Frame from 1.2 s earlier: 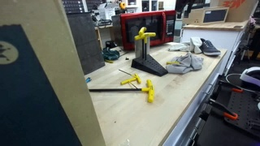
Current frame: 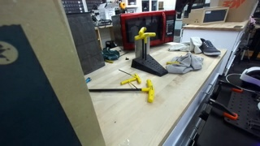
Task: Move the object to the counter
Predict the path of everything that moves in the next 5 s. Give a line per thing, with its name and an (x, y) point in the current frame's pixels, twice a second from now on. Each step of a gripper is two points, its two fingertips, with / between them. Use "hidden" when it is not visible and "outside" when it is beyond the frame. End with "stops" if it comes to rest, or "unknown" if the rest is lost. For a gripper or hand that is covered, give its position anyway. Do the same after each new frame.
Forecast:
yellow T-handle hex key: (143, 40) (143, 40) (143, 40) (143, 40) (143, 40) (142, 40) (142, 40) (141, 38) (142, 29) (147, 16) (162, 7)
gripper: (188, 12)/(179, 18) (186, 13)/(178, 18) (174, 19)/(163, 23) (163, 19)/(149, 19) (153, 25)/(138, 24) (148, 27)/(135, 26) (143, 33)/(139, 32) (141, 31)/(137, 31) (142, 22)/(137, 22) (147, 5)/(142, 5) outside

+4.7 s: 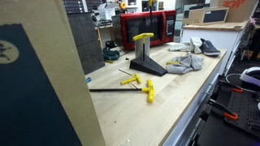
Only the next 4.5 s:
yellow T-handle hex key: (151, 9) (171, 6) (192, 23) (193, 33) (191, 41) (188, 48) (185, 56) (183, 59) stops
gripper: outside outside (191, 19)/(188, 22) (189, 29)/(188, 33) (178, 40)/(179, 43) (184, 47)/(185, 50) (185, 40)/(187, 51) (182, 22)/(179, 33) (177, 15)/(168, 19) (172, 9)/(160, 9)

